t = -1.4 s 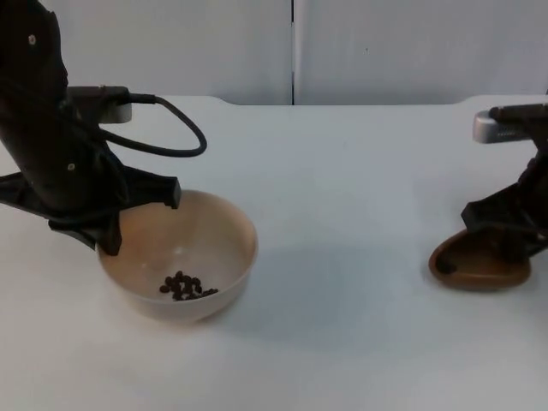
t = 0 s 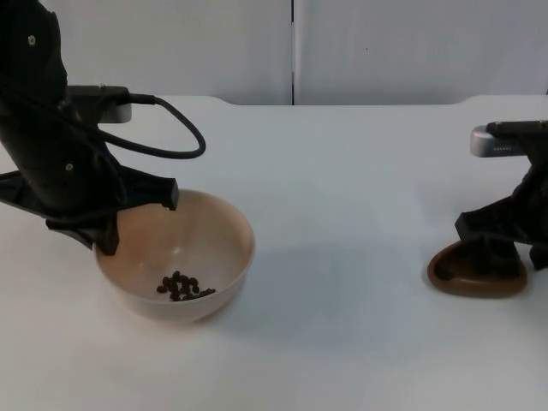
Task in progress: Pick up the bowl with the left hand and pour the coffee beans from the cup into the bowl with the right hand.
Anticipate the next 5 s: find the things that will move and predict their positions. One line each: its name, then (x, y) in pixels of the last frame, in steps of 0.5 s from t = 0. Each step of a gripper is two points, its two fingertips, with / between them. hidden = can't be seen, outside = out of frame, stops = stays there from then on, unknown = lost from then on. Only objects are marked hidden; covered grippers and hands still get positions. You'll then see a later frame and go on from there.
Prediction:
robot's left gripper: (108, 246)/(109, 246) (97, 248)/(113, 248) (74, 245)/(135, 247) (39, 104)/(109, 101) outside outside outside outside outside outside outside
robot's right gripper: (485, 266)/(528, 263) (483, 239)/(531, 236) (515, 101)/outside outside outside outside outside outside outside outside outside

